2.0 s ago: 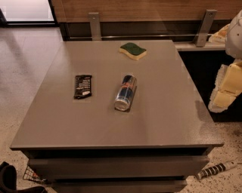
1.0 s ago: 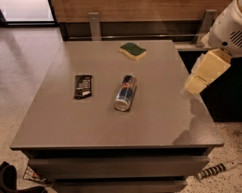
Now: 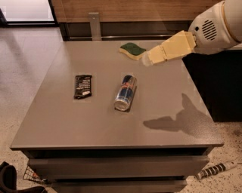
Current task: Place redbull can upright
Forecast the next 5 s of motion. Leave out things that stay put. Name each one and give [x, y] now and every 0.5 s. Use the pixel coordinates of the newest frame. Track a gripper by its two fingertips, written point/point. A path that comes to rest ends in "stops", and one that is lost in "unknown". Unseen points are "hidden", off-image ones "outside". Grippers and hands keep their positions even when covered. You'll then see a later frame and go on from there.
robot gripper with yellow fingers: [144, 60]/[197, 41] [142, 60]/[195, 42] [138, 64]/[194, 48] [135, 69]/[193, 58] [132, 74]/[192, 67] [120, 77]/[178, 69] [113, 79]/[171, 72] [114, 79]/[174, 73] [112, 79]/[170, 75] [110, 77]/[167, 75] [108, 78]/[165, 80]

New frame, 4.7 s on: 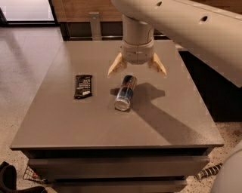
blue and silver Red Bull can: [126, 93] [126, 93] [126, 93] [126, 93] [126, 93] [126, 93] [122, 92] [118, 92] [120, 89] [123, 85] [126, 81]
robot gripper with yellow fingers: [109, 76]/[166, 75] [108, 79]/[164, 83] [107, 81]/[163, 90] [96, 85]/[153, 90] [92, 86]/[148, 90] [94, 88]/[144, 91] [103, 91]/[135, 93] [109, 92]/[129, 93] [111, 90]/[131, 91] [113, 86]/[133, 87] [115, 82]/[135, 84]

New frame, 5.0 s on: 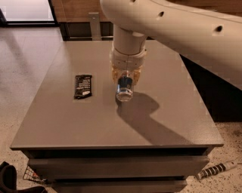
blue and silver Red Bull can: [126, 81] [139, 68] [150, 57] [161, 45] [161, 34] [155, 28] [152, 30] [149, 30] [143, 33] [139, 39] [133, 49]
robot gripper with yellow fingers: [115, 82]/[135, 84] [128, 71]/[148, 72] [140, 59]/[157, 57] [150, 45]/[164, 41] [150, 34]/[164, 31] [146, 29]/[159, 26] [143, 32]/[157, 28] [140, 33]/[154, 29] [135, 37]/[147, 31] [132, 43]/[143, 35] [126, 54]/[138, 44]

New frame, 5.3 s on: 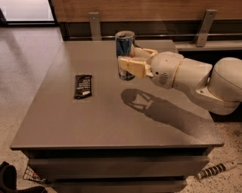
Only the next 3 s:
blue and silver Red Bull can: [126, 55] [120, 65] [119, 73] [117, 78] [115, 84] [118, 86] [118, 86]
robot gripper with yellow fingers: [119, 62]/[132, 50] [114, 72]/[127, 59] [113, 80]/[124, 67] [111, 84]/[123, 73] [109, 89]/[121, 78] [111, 92]/[125, 81] [111, 92]/[125, 81]

